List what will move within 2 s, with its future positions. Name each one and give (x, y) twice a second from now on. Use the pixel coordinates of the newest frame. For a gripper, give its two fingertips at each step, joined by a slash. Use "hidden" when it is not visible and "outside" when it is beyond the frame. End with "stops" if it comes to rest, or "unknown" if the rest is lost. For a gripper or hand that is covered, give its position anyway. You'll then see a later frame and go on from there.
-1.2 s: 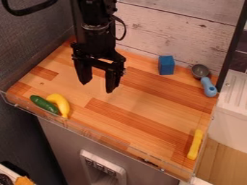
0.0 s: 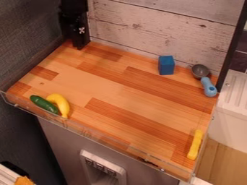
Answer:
black robot gripper: (74, 45)/(81, 49) (72, 53)/(80, 58) (69, 60)/(80, 68) (72, 62)/(78, 69) (80, 60)/(77, 64)

